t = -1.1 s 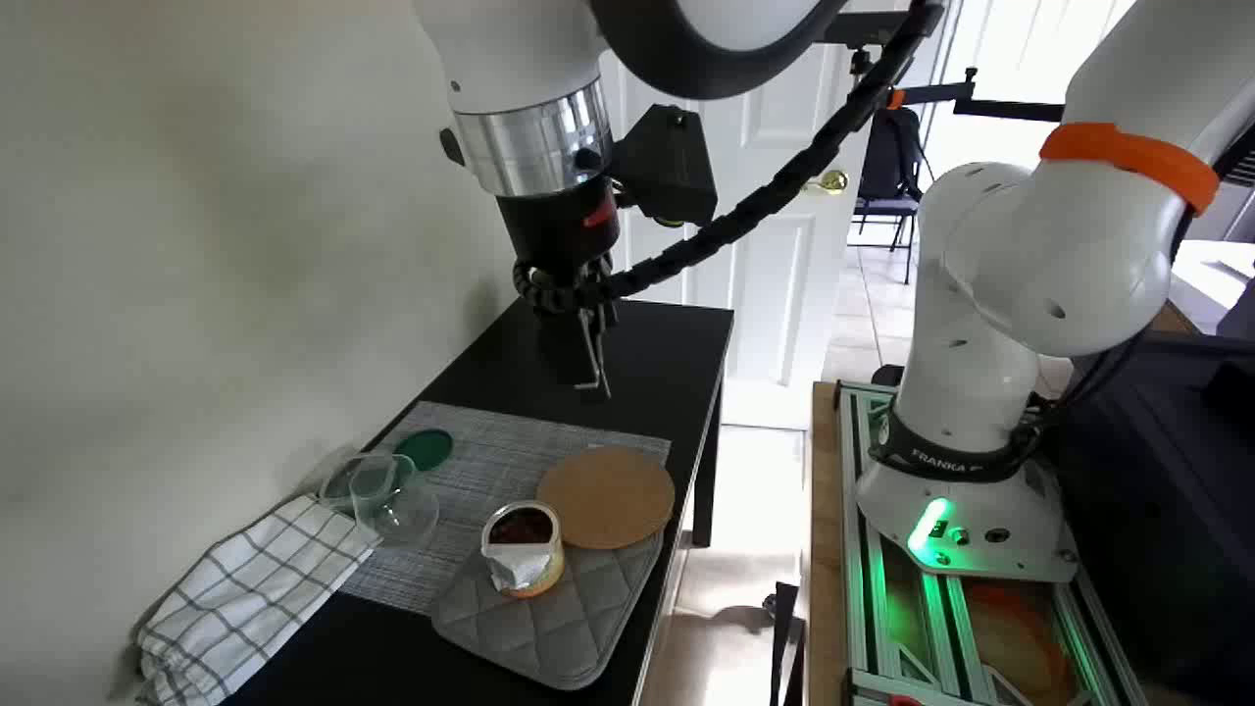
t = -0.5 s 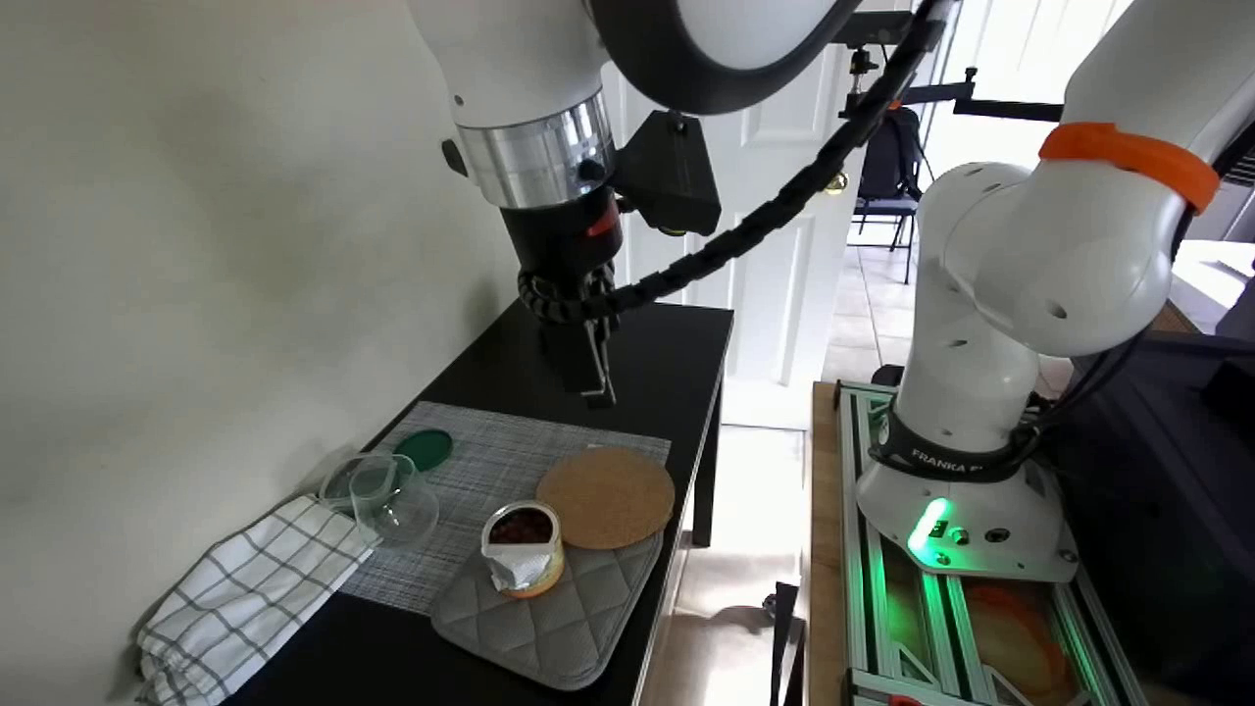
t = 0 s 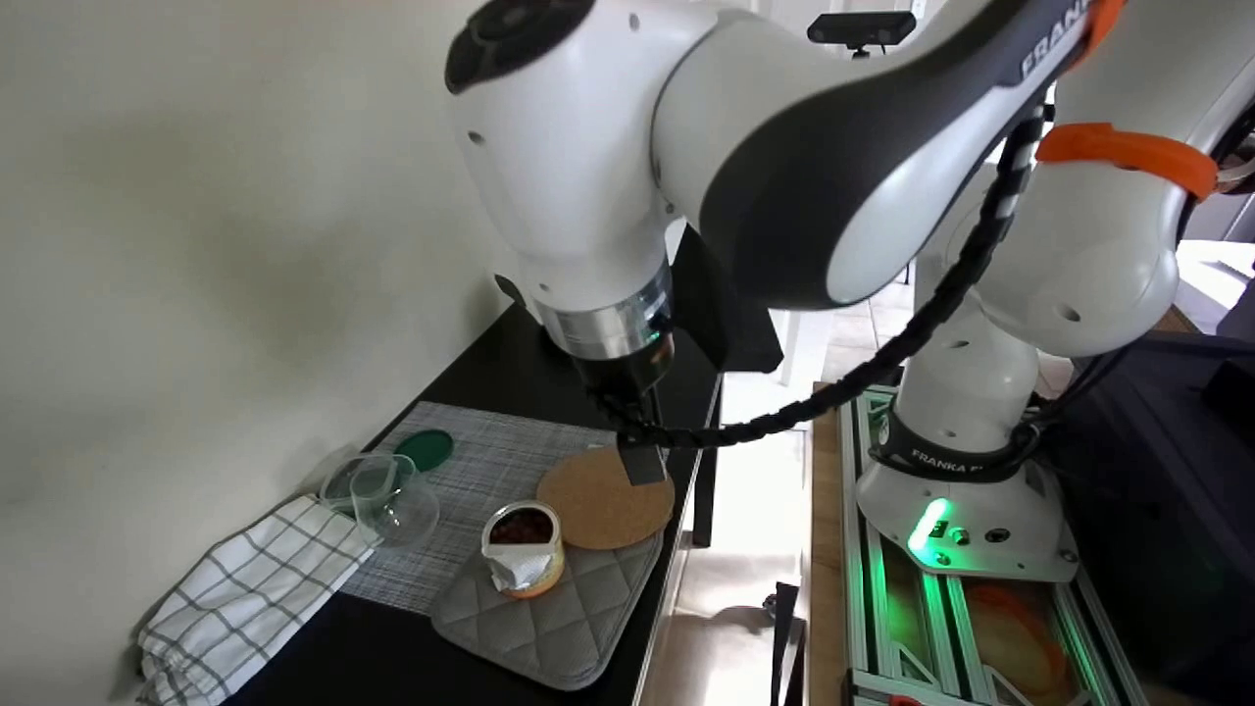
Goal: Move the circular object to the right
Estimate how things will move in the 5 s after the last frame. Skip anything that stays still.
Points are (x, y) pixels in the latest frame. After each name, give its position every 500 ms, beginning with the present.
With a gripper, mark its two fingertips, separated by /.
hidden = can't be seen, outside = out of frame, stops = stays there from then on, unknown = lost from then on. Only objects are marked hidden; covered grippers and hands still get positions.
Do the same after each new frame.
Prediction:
gripper: (641, 385)/(651, 465) (644, 408)/(643, 484) (630, 412)/(626, 491) (632, 434)/(628, 513) (633, 460)/(630, 531) (596, 500)/(604, 578) (604, 490)/(615, 566) (613, 474)/(616, 546) (615, 462)/(612, 533) stops

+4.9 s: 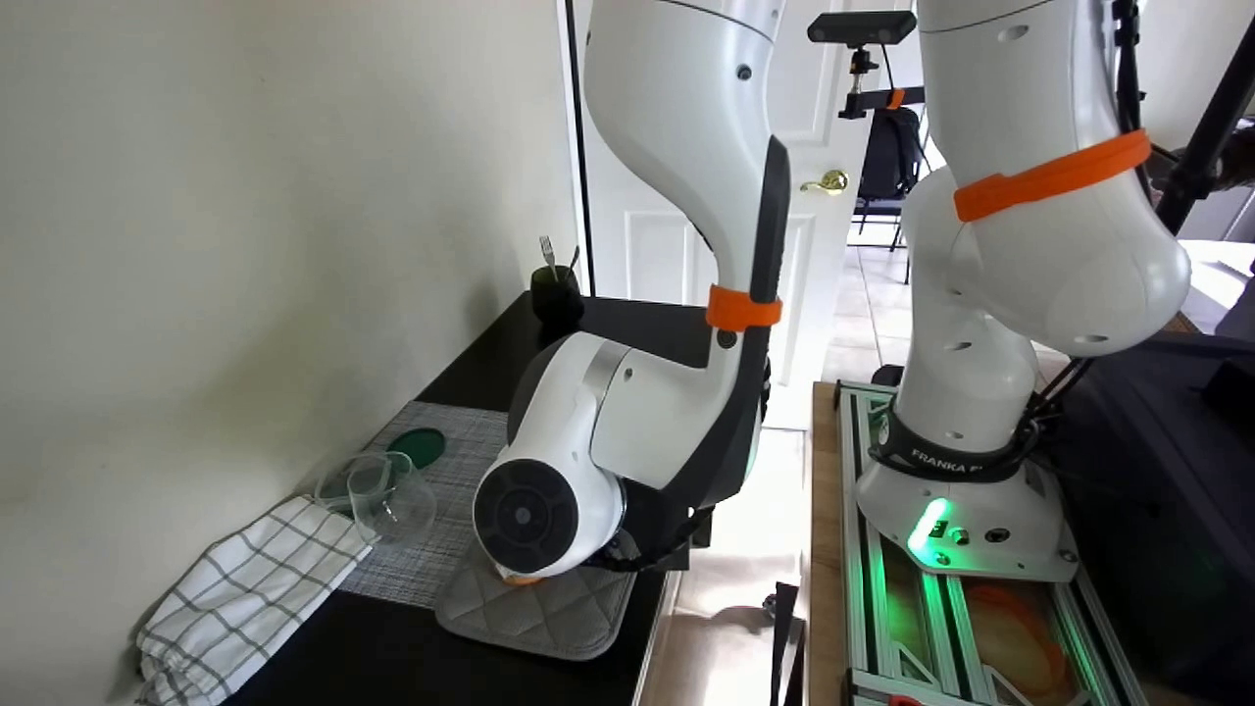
gripper: (609, 459)/(606, 527) (597, 457)/(596, 501) (583, 440)/(582, 448) (588, 401)/(587, 408) (640, 364)/(640, 371) (661, 360)/(660, 367) (677, 305)/(677, 312) (677, 305)/(677, 311) (667, 319)/(666, 325) (639, 319)/(638, 327) (629, 317)/(620, 352)

